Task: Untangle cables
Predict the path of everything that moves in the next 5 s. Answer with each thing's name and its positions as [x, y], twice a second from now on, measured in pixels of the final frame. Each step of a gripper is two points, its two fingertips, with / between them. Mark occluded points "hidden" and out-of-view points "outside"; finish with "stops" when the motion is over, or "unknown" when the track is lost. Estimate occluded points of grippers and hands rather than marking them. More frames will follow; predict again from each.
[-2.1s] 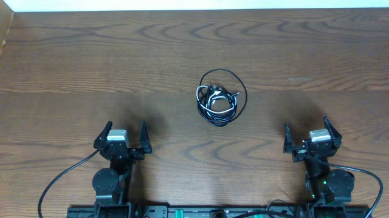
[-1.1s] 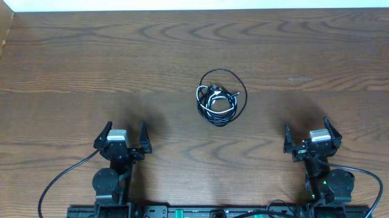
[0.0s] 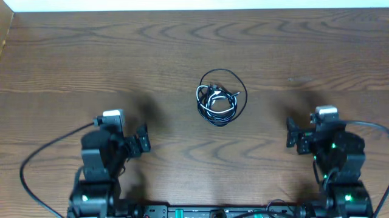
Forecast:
white cable: [215, 99] [215, 99] [215, 99] [219, 100] [228, 104] [225, 111] [238, 112] [237, 111] [226, 114] [209, 111] [183, 94]
long black cable: [221, 100] [221, 100] [221, 100] [224, 100] [230, 105] [233, 105] [250, 97] [253, 83] [254, 85] [263, 87] [271, 106]
short black cable: [218, 105] [218, 105] [218, 105] [221, 106] [227, 110] [226, 109] [240, 109] [241, 104] [231, 102] [215, 101] [195, 90]
robot's left gripper: [115, 128]/[145, 126] [123, 121]/[152, 119] [176, 101]/[202, 107] [197, 107]/[211, 108] [209, 111]/[210, 111] [232, 89]/[232, 90] [193, 105]/[201, 106] [194, 98]/[214, 101] [223, 100]/[235, 104] [233, 107]/[234, 107] [135, 60]/[136, 59]
robot's right gripper: [288, 121]/[321, 117] [275, 107]/[304, 103] [266, 110]/[296, 105] [266, 110]/[296, 105] [266, 110]/[296, 105] [250, 108]/[275, 103] [273, 98]/[273, 98] [258, 50]/[258, 50] [254, 44]/[254, 44] [258, 47]/[258, 47] [343, 81]/[343, 81]

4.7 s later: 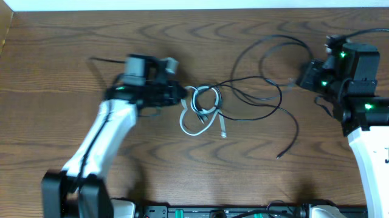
white cable: [202, 109] [171, 85] [222, 117] [229, 128] [227, 131] [228, 131] [229, 132] [230, 129] [232, 124] [239, 125] [242, 120]
long black cable: [266, 88] [274, 118] [280, 114] [274, 106] [271, 103] stops
short black cable: [208, 101] [185, 83] [236, 118] [235, 129] [230, 130] [230, 130] [230, 132] [230, 126] [233, 124] [238, 125] [242, 122]
robot's left gripper: [190, 94]/[190, 94] [145, 54]/[145, 54] [234, 92]/[234, 93] [194, 110]/[207, 111] [215, 129]/[223, 130] [213, 130]/[222, 131] [212, 131]/[221, 131] [222, 116]/[223, 116] [230, 112]/[231, 112] [185, 107]/[192, 104] [180, 117]/[195, 113]
robot's right gripper: [301, 65]/[301, 65] [318, 87]/[328, 91] [254, 82]/[275, 77] [249, 110]/[269, 107] [262, 116]/[278, 120] [260, 116]/[278, 122] [259, 116]/[277, 121] [243, 119]/[262, 124] [241, 130]/[241, 130] [259, 124]/[261, 124] [246, 99]/[258, 98]

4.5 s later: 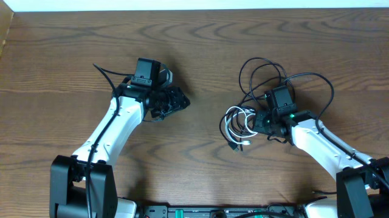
white cable: [240, 125] [242, 119] [243, 118] [239, 84] [230, 101] [227, 116] [227, 118] [227, 120] [231, 102] [253, 83] [263, 86]
short black cable: [238, 125] [242, 122] [243, 121] [243, 97] [236, 102] [233, 109] [233, 110] [233, 113] [239, 107] [241, 108] [242, 111]
robot's left gripper: [180, 107]/[190, 103] [180, 117]/[195, 113] [170, 121]/[187, 118] [170, 121]/[186, 118] [172, 120]/[189, 116] [172, 120]/[189, 116] [172, 120]/[189, 116] [172, 120]/[189, 117] [172, 120]/[189, 117] [173, 120]/[190, 117] [199, 112]/[219, 111]
robot's right gripper: [258, 124]/[260, 124] [247, 101]/[261, 100] [255, 113]/[258, 113] [244, 60]/[244, 60] [244, 68]/[251, 64] [240, 113]/[249, 111] [241, 112]/[249, 111] [238, 122]/[238, 122] [238, 65]/[238, 65] [309, 3]/[309, 3] [316, 57]/[316, 57]

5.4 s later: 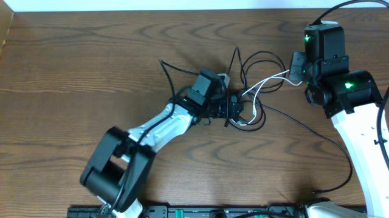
white cable: [263, 94] [261, 95] [258, 97] hidden hidden hidden [387, 111] stops
long black cable: [274, 101] [273, 101] [272, 101] [263, 103] [254, 105] [249, 107] [249, 107] [249, 107] [241, 107] [236, 110] [235, 111]
short black cable: [244, 111] [243, 113] [241, 114] [231, 119] [222, 123] [216, 126] [217, 126] [217, 126] [214, 126] [212, 128] [211, 129]
robot's left gripper: [223, 105]/[243, 106] [225, 102]/[240, 103] [221, 107]/[222, 107] [205, 114]/[207, 114] [184, 112]/[185, 112] [187, 115]/[188, 115] [186, 118]/[187, 118] [186, 115]/[187, 115] [190, 82]/[191, 82] [190, 101]/[191, 101] [184, 102]/[185, 102]
robot's right gripper: [308, 59]/[308, 59] [307, 60]/[307, 60] [312, 62]/[312, 62] [335, 65]/[335, 65] [388, 68]/[388, 68] [374, 83]/[374, 83] outside outside [228, 90]/[245, 81] [219, 74]/[234, 84] [225, 77]/[225, 77]

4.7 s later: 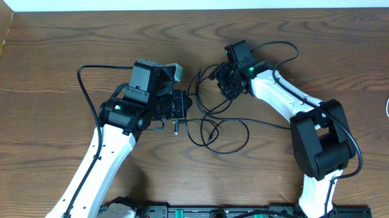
long black cable: [236, 111] [235, 111] [230, 115] [230, 115] [230, 115] [230, 115] [234, 104] [248, 84] [266, 76] [283, 88] [289, 98]
short black cable: [212, 129] [210, 129] [209, 133] [209, 133] [209, 133] [209, 133] [209, 132] [216, 127] [222, 125] stops
robot's left gripper: [190, 102]/[191, 102] [181, 102]/[182, 102] [178, 101]/[179, 102] [178, 102]/[179, 102] [178, 102]/[179, 102] [178, 102]/[179, 102] [178, 102]/[179, 102] [178, 102]/[185, 102] [174, 102]/[193, 102] [181, 104]/[199, 105] [215, 93]/[240, 104]
robot's right gripper: [211, 77]/[222, 90] [229, 69]/[239, 70] [214, 85]/[227, 72] [204, 94]/[214, 79] [213, 81]/[213, 81] [210, 97]/[218, 83] [214, 80]/[214, 80] [283, 32]/[283, 32] outside [385, 88]/[385, 88] [355, 104]/[355, 104]

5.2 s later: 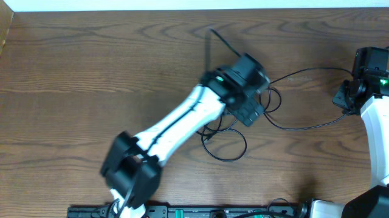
long black cable: [289, 99] [289, 99] [289, 99] [288, 99] [286, 100] [259, 90] [238, 86] [237, 90] [240, 96] [243, 102] [243, 97]
robot's left gripper: [234, 95]/[255, 114] [258, 99]/[272, 122] [255, 107]/[263, 126] [257, 111]/[263, 124] [256, 115]/[257, 116] [174, 53]/[175, 53] [87, 47]/[88, 46] [147, 77]/[148, 77] [154, 81]/[155, 81] stops
robot's right gripper: [355, 104]/[355, 104] [354, 104]/[354, 104] [354, 104]/[354, 104] [354, 104]/[354, 104] [354, 104]/[354, 104] [354, 103]/[354, 103] [372, 95]/[372, 95] [268, 77]/[286, 73] [225, 88]/[238, 75] [226, 89]/[239, 75] [243, 55]/[245, 53]

